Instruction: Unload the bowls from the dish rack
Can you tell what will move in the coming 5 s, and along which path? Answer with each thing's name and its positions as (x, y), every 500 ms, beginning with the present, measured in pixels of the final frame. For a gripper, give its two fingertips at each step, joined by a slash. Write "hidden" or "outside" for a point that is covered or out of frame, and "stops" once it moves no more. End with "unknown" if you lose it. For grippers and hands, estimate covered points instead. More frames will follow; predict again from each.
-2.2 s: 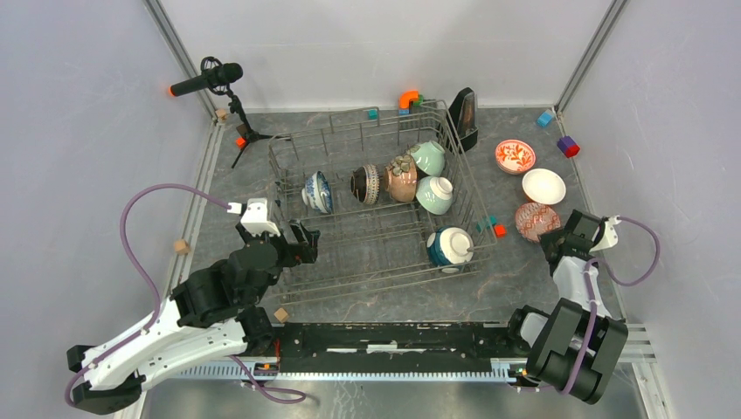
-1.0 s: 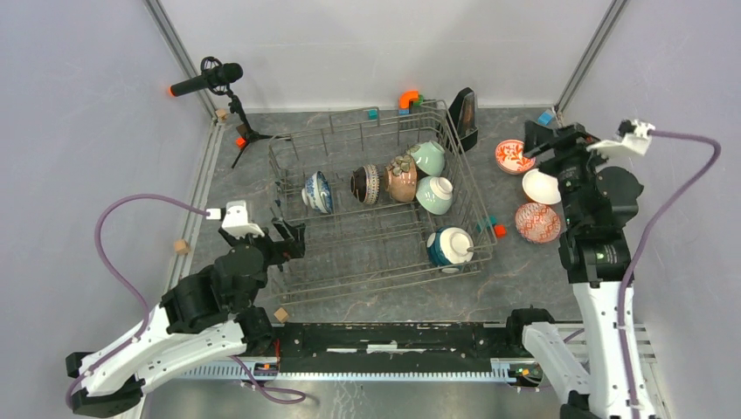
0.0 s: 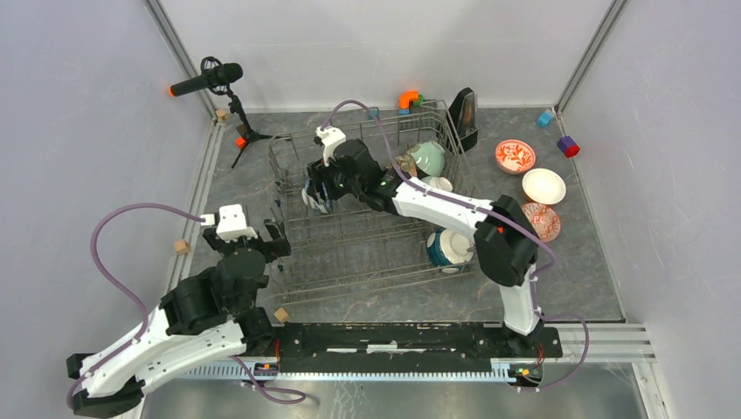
blue and white floral bowl: (317, 192) (317, 192) (317, 192) (317, 192) (316, 192) (317, 199) (314, 191) (325, 173) (367, 178) (392, 211) (383, 257)
wire dish rack: (377, 205) (377, 205) (377, 205) (377, 205) (377, 207) (381, 214) stops
robot's left gripper: (244, 227)/(281, 222) (250, 226)/(288, 223) (250, 226)/(288, 223) (250, 226)/(288, 223) (250, 226)/(288, 223) (249, 226)/(286, 223) (255, 230)/(292, 227) (245, 226)/(282, 219) (263, 194)/(299, 187) (312, 185)/(348, 194) (316, 203)/(349, 223)
robot's right gripper: (310, 190)/(327, 180) (308, 184)/(321, 179) (309, 190)/(314, 188) (312, 191)/(312, 191) (315, 188)/(315, 188) (318, 196)/(318, 196) (320, 188)/(320, 188) (326, 176)/(326, 176) (364, 189)/(364, 189) (388, 249)/(388, 249) (387, 281)/(387, 281)

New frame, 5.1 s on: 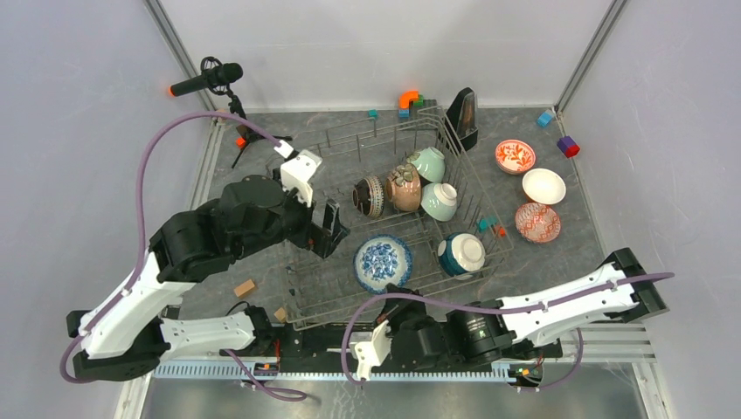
blue and white floral bowl: (382, 264) (379, 271) (374, 278) (371, 280) (370, 278) (352, 256) (307, 203) (260, 183) (230, 181) (238, 189) (239, 189)
robot's left gripper: (317, 208)/(349, 229) (337, 236)/(364, 264) (347, 241)/(363, 259) (352, 254)/(357, 259) (355, 258)/(355, 258) (348, 244)/(348, 244) (283, 199)/(283, 199) (225, 184)/(225, 184) (213, 198)/(213, 198) (228, 211)/(228, 211) (232, 210)/(232, 210)
robot's right gripper: (387, 284)/(387, 284) (385, 293)/(385, 293) (379, 299)/(379, 299) (377, 300)/(377, 300) (379, 306)/(374, 296) (362, 337)/(357, 299) (351, 318)/(368, 274) (355, 296)/(380, 262) (372, 296)/(397, 264) (378, 299)/(403, 267) (377, 302)/(401, 270)

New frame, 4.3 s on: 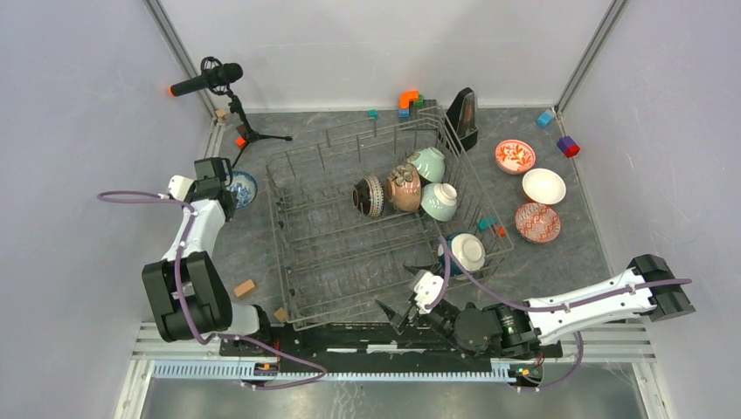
robot's left gripper: (227, 209)/(227, 209) (232, 213)/(232, 213) (233, 209)/(234, 207) (231, 218)/(237, 192) (233, 185)/(250, 158) (258, 206)/(286, 189) (265, 226)/(291, 211) (267, 227)/(291, 213) stops
robot's right gripper: (376, 299)/(401, 266) (377, 302)/(401, 270) (378, 301)/(402, 269) (379, 299)/(404, 268) (357, 254)/(387, 224) (370, 187)/(399, 173) (361, 194)/(383, 186) (367, 192)/(387, 188) (367, 195)/(381, 193) (364, 196)/(371, 195) (365, 195)/(370, 194)

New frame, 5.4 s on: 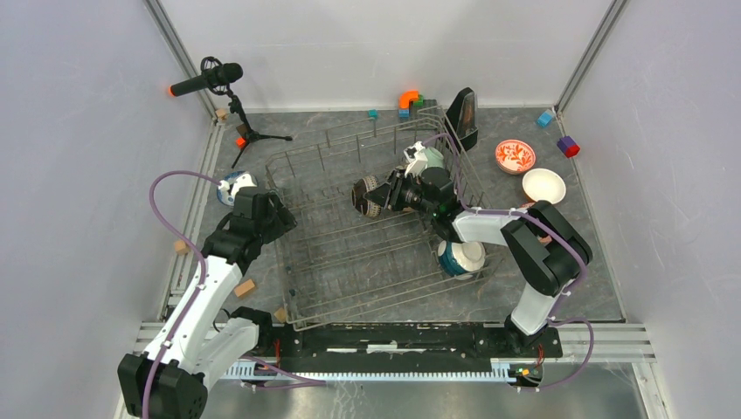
robot's right gripper: (365, 195)/(369, 195) (364, 196)/(368, 195) (363, 198)/(368, 197) (365, 198)/(369, 197) (366, 196)/(370, 195) (361, 169)/(361, 169) (362, 170)/(362, 170) (371, 165)/(390, 160) (366, 176)/(387, 171) (366, 187)/(381, 183) (370, 186)/(372, 185)

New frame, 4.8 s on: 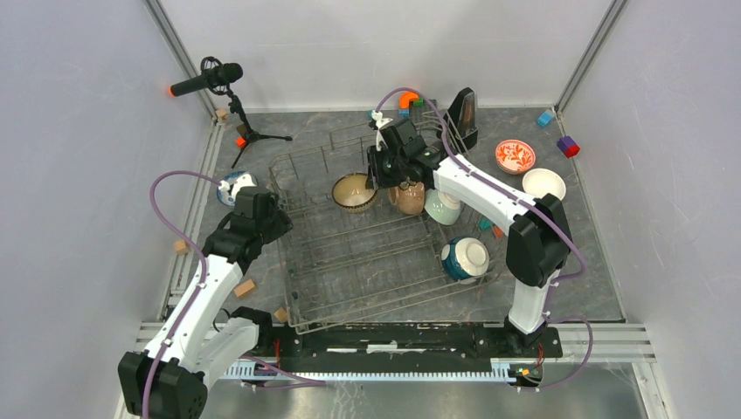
dark patterned bowl with tan inside: (354, 192) (354, 187) (366, 200) (392, 226) (402, 234) (398, 233) (392, 233) (384, 236) (339, 220) (255, 183) (233, 195)
robot's left gripper: (275, 227)/(288, 219) (275, 227)/(289, 219) (267, 212)/(295, 195) (303, 182)/(325, 172) (344, 204)/(376, 212) (353, 218)/(377, 227) (360, 228)/(376, 234) (367, 226)/(367, 226) (329, 213)/(329, 213) (238, 191)/(238, 191) (216, 212)/(216, 212)
robot's right gripper: (368, 186)/(373, 185) (370, 186)/(370, 186) (379, 175)/(379, 175) (403, 222)/(403, 222) (418, 213)/(418, 213) (414, 215)/(414, 215) (407, 215)/(407, 215) (402, 217)/(403, 216) (392, 218)/(418, 198) (412, 226)/(439, 207) (412, 244)/(437, 225)

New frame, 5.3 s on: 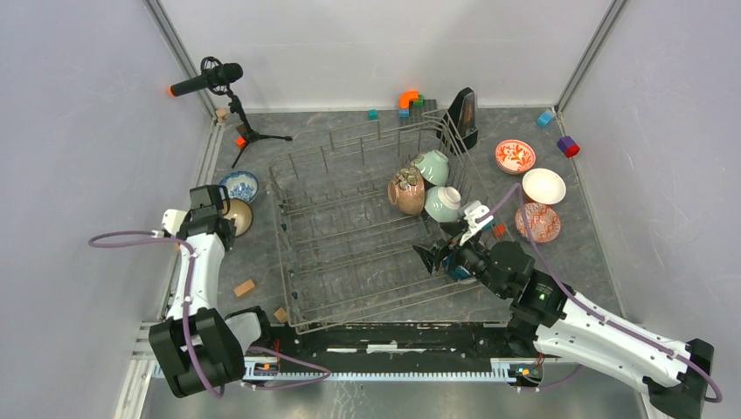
robot's left gripper: (226, 238)/(226, 238) (227, 245)/(227, 245) (230, 247)/(230, 246) (232, 256)/(235, 230) (218, 214)/(233, 183) (251, 193)/(284, 177) (291, 199)/(322, 196) (281, 209)/(313, 206) (264, 214)/(298, 209) (260, 215)/(292, 209) (262, 217)/(292, 213)
robot's right gripper: (413, 243)/(438, 224) (414, 246)/(439, 227) (414, 246)/(438, 228) (413, 248)/(438, 230) (408, 239)/(435, 220) (390, 224)/(418, 210) (414, 209)/(447, 199) (417, 185)/(446, 179) (409, 177)/(436, 171) (408, 181)/(428, 179) (406, 180)/(422, 179)

